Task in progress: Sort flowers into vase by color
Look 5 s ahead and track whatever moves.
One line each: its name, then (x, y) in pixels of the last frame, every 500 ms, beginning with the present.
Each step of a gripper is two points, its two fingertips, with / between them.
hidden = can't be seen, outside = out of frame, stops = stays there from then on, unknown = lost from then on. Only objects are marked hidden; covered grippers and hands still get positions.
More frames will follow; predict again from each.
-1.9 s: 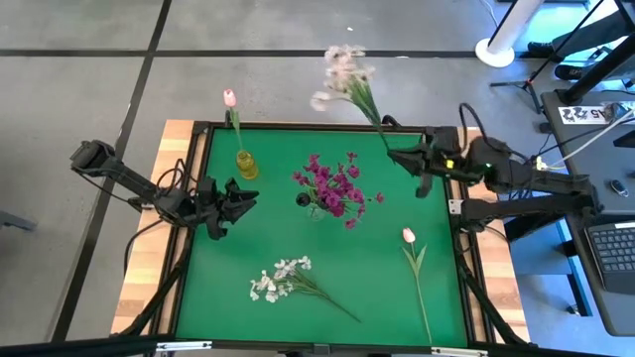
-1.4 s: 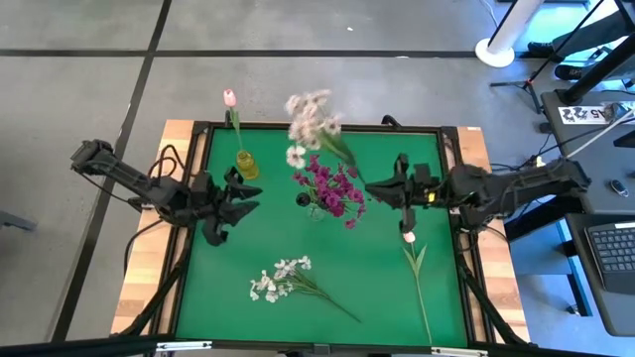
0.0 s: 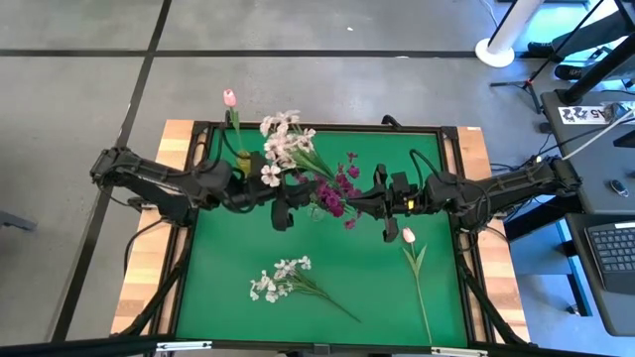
white flower bunch: (299, 156) (298, 156) (295, 158) (269, 151) (231, 133) (219, 125) (231, 137) (241, 147) (231, 135) (221, 123) (224, 126)
robot's left gripper: (318, 164)/(321, 181) (317, 155)/(320, 171) (318, 168)/(318, 169) (295, 166)/(295, 166) (233, 131)/(233, 131) (232, 136)/(232, 136) (247, 156)/(247, 157) (258, 153)/(258, 153) (238, 132)/(238, 132) (229, 128)/(229, 128) (235, 137)/(235, 137)
robot's right gripper: (347, 200)/(347, 200) (347, 202)/(347, 202) (350, 211)/(348, 205) (369, 217)/(361, 197) (393, 200)/(387, 180) (384, 193)/(384, 175) (381, 190)/(384, 172) (376, 193)/(380, 175) (378, 193)/(382, 178) stops

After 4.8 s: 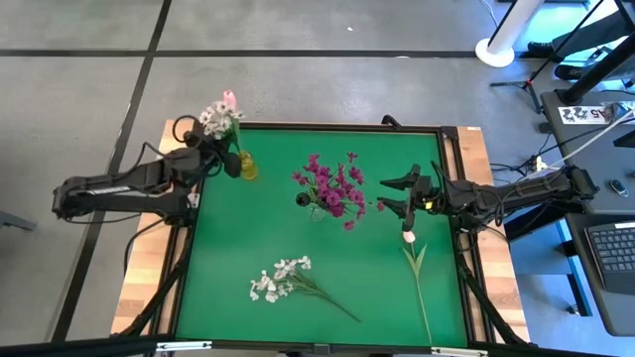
white flower bunch: (222, 125) (227, 128) (237, 135) stops
robot's left gripper: (233, 134)/(234, 134) (234, 137)/(237, 138) (228, 138)/(240, 146) (231, 170)/(237, 180) (235, 186)/(237, 198) (260, 229)/(260, 245) (264, 263)/(264, 280) (266, 264)/(267, 281) (267, 260)/(269, 277) stops
robot's right gripper: (377, 198)/(380, 183) (377, 198)/(380, 183) (377, 198)/(380, 183) (380, 214)/(378, 198) (383, 230)/(379, 214) (374, 259)/(372, 242) (337, 294)/(337, 276) (323, 291)/(326, 277) stops

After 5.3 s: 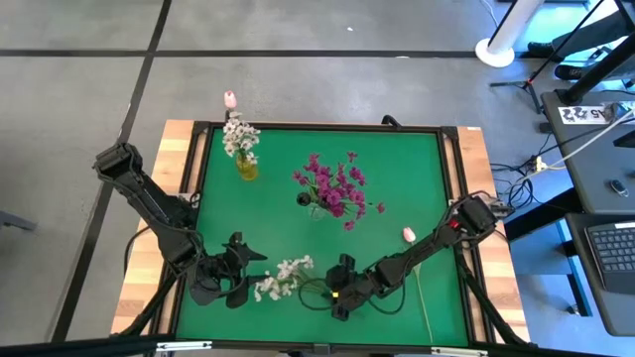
white flower bunch: (300, 284) (296, 287) (293, 283) (293, 279) (293, 278) (292, 276) (292, 273) (286, 267) (263, 261) (240, 238) (237, 206)
robot's left gripper: (267, 260)/(269, 276) (267, 259)/(269, 276) (260, 252)/(260, 273) (235, 253)/(235, 276) (272, 258)/(271, 277) (304, 261)/(298, 282) (314, 254)/(310, 276) (312, 254)/(312, 260) (301, 254)/(301, 255) (253, 224)/(253, 224) (254, 194)/(254, 194)
robot's right gripper: (322, 293)/(325, 279) (323, 289)/(323, 288) (318, 280)/(318, 279) (323, 269)/(323, 269) (319, 267)/(319, 267) (318, 268)/(318, 267) (318, 268)/(318, 266) (318, 267)/(318, 266) (318, 282)/(318, 262) (321, 286)/(320, 257) (342, 300)/(339, 272)

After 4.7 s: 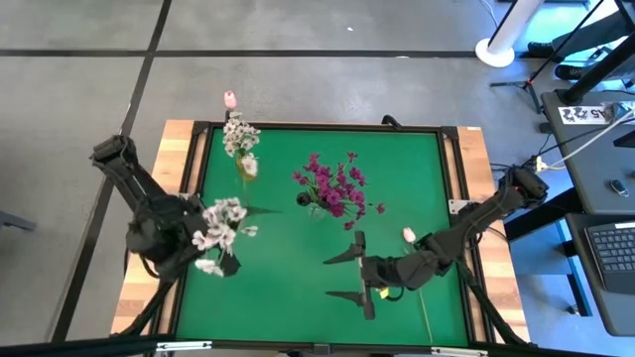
white flower bunch: (232, 221) (241, 196) (250, 171) (260, 171) (237, 154) (198, 130) (169, 100) (173, 103) (186, 117) (199, 130) (196, 133)
robot's left gripper: (250, 210)/(250, 210) (270, 196)/(270, 196) (271, 176)/(271, 176) (271, 174)/(271, 174) (249, 161)/(249, 161) (224, 137)/(224, 137) (191, 103)/(191, 103) (184, 103)/(184, 103) (202, 132)/(202, 132) (210, 140)/(210, 140) (212, 147)/(212, 147)
robot's right gripper: (325, 291)/(324, 263) (348, 298)/(347, 270) (349, 291)/(350, 265) (349, 290)/(350, 263) (349, 286)/(351, 261) (349, 285)/(351, 260) (349, 285)/(352, 259) (350, 284)/(352, 259) (350, 284)/(352, 259) (343, 277)/(345, 252) (343, 279)/(345, 254)

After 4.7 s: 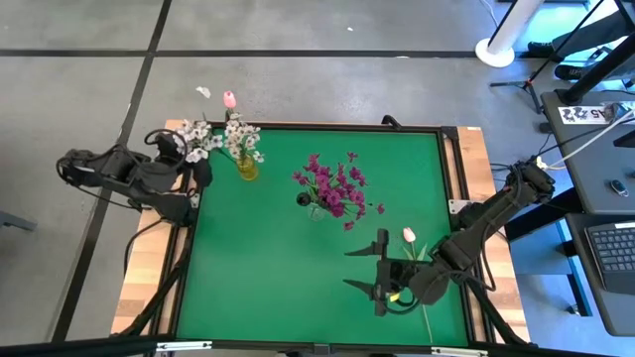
white flower bunch: (243, 140) (243, 140) (243, 140) (243, 140) (243, 140) (245, 140) (255, 141) stops
white flower bunch: (204, 136) (190, 132) (190, 135) (198, 140) (210, 143) (222, 143) (234, 143) stops
robot's left gripper: (211, 141)/(211, 141) (203, 140)/(203, 140) (203, 135)/(203, 135) (213, 144)/(213, 144) (218, 145)/(218, 145) (227, 147)/(227, 147) (241, 148)/(241, 148) (244, 153)/(244, 153) (238, 146)/(243, 151) (224, 143)/(236, 152) (222, 157)/(232, 167)

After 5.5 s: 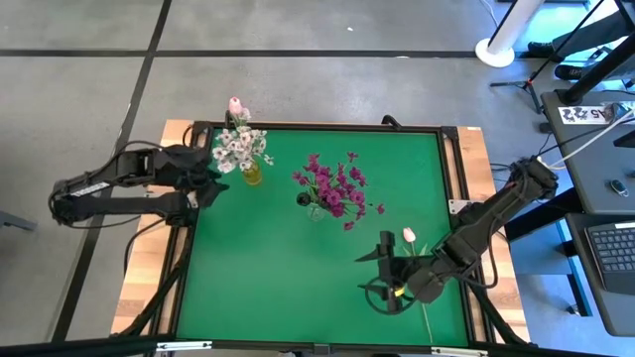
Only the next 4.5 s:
robot's left gripper: (222, 177)/(229, 187) (235, 199)/(235, 210) (246, 219)/(244, 232) (262, 252)/(262, 267) (286, 284)/(282, 301) (297, 282)/(291, 297) (280, 258)/(276, 269) stops
robot's right gripper: (357, 285)/(356, 262) (379, 270)/(383, 250) (399, 260)/(410, 246) (412, 264)/(426, 255) (408, 269)/(422, 260) (409, 270)/(423, 260) (410, 271)/(424, 262) (407, 270)/(422, 263) (408, 266)/(422, 259) (408, 261)/(417, 256)

